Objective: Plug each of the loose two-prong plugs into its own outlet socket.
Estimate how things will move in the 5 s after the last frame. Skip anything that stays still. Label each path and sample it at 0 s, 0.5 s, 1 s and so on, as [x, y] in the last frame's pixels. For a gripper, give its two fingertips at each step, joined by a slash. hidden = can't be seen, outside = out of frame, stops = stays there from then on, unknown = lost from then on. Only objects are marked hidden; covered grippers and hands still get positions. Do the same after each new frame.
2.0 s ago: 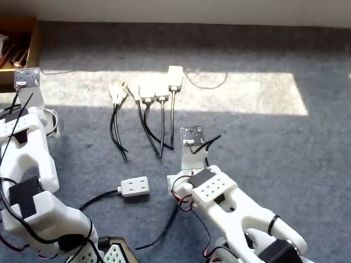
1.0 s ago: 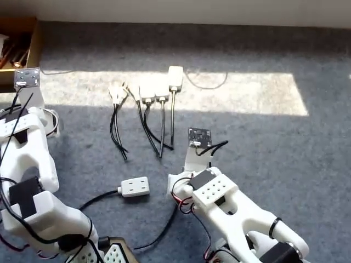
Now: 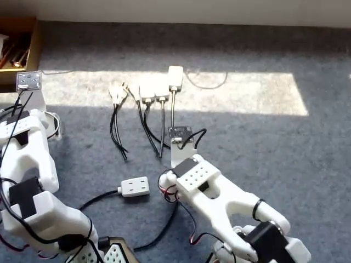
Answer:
white two-prong plug with black cord: [179, 185] [180, 182] [181, 176] [182, 165] [181, 157] [163, 165] [154, 168] [154, 170] [152, 171] [147, 168] [149, 163]
left gripper: [61, 138]/[48, 139] [56, 140]/[45, 141] [55, 141]/[43, 142] [60, 139]/[46, 140] [79, 135]/[60, 133] [120, 137]/[102, 135] [152, 160]/[141, 168] [154, 165]/[147, 172] [153, 168]/[149, 173] [145, 157]/[139, 166] [150, 148]/[124, 168]
right gripper: [172, 184]/[184, 183] [175, 180]/[185, 181] [176, 175]/[186, 176] [177, 166]/[186, 163] [177, 160]/[185, 153] [159, 169]/[167, 162] [152, 173]/[159, 165] [151, 176]/[159, 167] [152, 178]/[159, 166] [155, 174]/[162, 156] [154, 176]/[163, 161]

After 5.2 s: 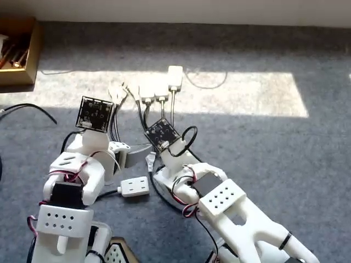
white two-prong plug with black cord: [150, 161] [149, 161] [149, 161] [149, 161] [149, 161] [155, 160] [170, 158] [152, 169] [148, 168] [152, 164] [154, 167]
left gripper: [152, 145]/[117, 169] [137, 138]/[103, 169] [122, 130]/[90, 168] [122, 130]/[90, 168] [122, 130]/[90, 168] [123, 131]/[90, 168] [126, 134]/[93, 169] [136, 144]/[100, 172] [145, 151]/[106, 175] [147, 149]/[106, 174] [127, 140]/[91, 174]
right gripper: [154, 176]/[163, 163] [149, 174]/[162, 163] [142, 166]/[159, 161] [142, 165]/[156, 160] [143, 164]/[154, 160] [150, 162]/[160, 158] [166, 162]/[174, 156] [149, 174]/[156, 166] [146, 173]/[153, 166] [149, 169]/[156, 161] [151, 172]/[157, 164]

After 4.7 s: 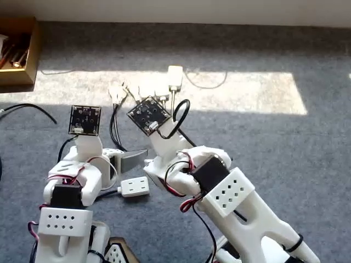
white two-prong plug with black cord: [152, 165] [155, 169] [157, 164] [148, 166] [144, 171] [130, 180] [128, 158] [143, 163] [149, 181] [152, 182] [156, 179]
left gripper: [148, 150]/[106, 174] [112, 133]/[81, 173] [113, 134]/[82, 172] [103, 135]/[76, 162] [101, 134]/[74, 158] [97, 132]/[73, 158] [95, 132]/[72, 157] [99, 130]/[73, 156] [104, 135]/[75, 158] [107, 137]/[77, 159] [110, 139]/[78, 160]
right gripper: [150, 170]/[156, 162] [151, 173]/[158, 165] [153, 168]/[161, 160] [143, 167]/[153, 163] [139, 168]/[149, 167] [126, 175]/[135, 177] [124, 153]/[134, 157] [139, 160]/[149, 163] [144, 179]/[154, 176] [149, 182]/[155, 176] [153, 182]/[156, 174]

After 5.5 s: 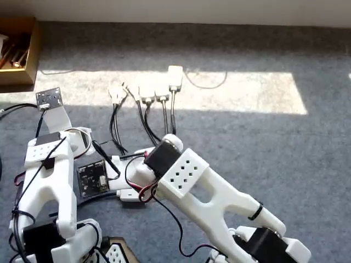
white two-prong plug with black cord: [159, 176] [157, 187] [154, 197] [153, 185] [170, 161] [168, 153] [154, 156] [144, 165] [134, 173] [143, 180] [154, 171]
left gripper: [112, 140]/[80, 161] [122, 149]/[87, 170] [131, 158]/[94, 178] [129, 156]/[90, 179] [109, 135]/[70, 160] [121, 144]/[82, 173] [134, 157]/[96, 189] [134, 158]/[96, 192] [134, 159]/[97, 195] [115, 141]/[80, 183] [104, 126]/[64, 149]
right gripper: [158, 181]/[157, 171] [157, 191]/[155, 182] [155, 202]/[154, 192] [153, 191]/[155, 182] [167, 167]/[174, 159] [167, 161]/[174, 153] [155, 165]/[161, 156] [146, 173]/[152, 164] [137, 181]/[143, 172] [143, 186]/[150, 177] [150, 173]/[158, 166]

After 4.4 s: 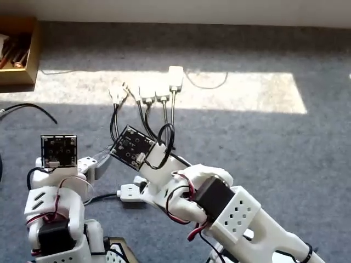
white two-prong plug with black cord: [140, 181] [155, 172] [150, 165] [146, 177] [144, 182] [142, 182] [143, 189] [145, 193] [147, 190] [147, 188] [147, 187]
left gripper: [117, 144]/[83, 190] [106, 129]/[67, 156] [96, 113]/[52, 124] [71, 108]/[29, 118] [55, 105]/[15, 115] [53, 106]/[13, 116] [48, 105]/[9, 118] stops
right gripper: [141, 188]/[148, 179] [151, 175]/[159, 168] [146, 166]/[155, 162] [141, 175]/[151, 172] [139, 177]/[149, 176] [137, 177]/[147, 177] [137, 184]/[147, 183] [140, 187]/[150, 186] [141, 185]/[151, 184] [141, 183]/[151, 182] [141, 181]/[151, 180]

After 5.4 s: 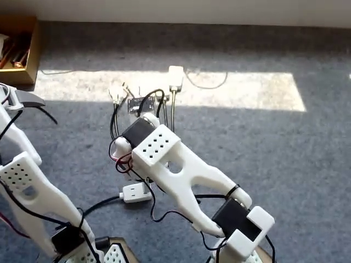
white two-prong plug with black cord: [147, 185] [146, 188] [147, 190] [146, 187] [146, 187] [146, 191] [146, 198] [146, 205] [146, 213] stops
left gripper: [45, 105]/[7, 118] [45, 105]/[7, 118] [45, 105]/[7, 118] [45, 105]/[7, 118] [45, 105]/[7, 118] [45, 105]/[8, 118] [62, 109]/[22, 118] [90, 115]/[45, 116] [118, 122]/[68, 115] [122, 154]/[87, 149] [126, 186]/[106, 184]
right gripper: [141, 180]/[151, 179] [141, 183]/[151, 182] [141, 185]/[151, 184] [141, 182]/[151, 181] [141, 182]/[151, 181] [140, 187]/[152, 185] [158, 166]/[175, 164] [187, 127]/[212, 125] [217, 88]/[248, 87] [216, 120]/[240, 118] [215, 152]/[231, 149]

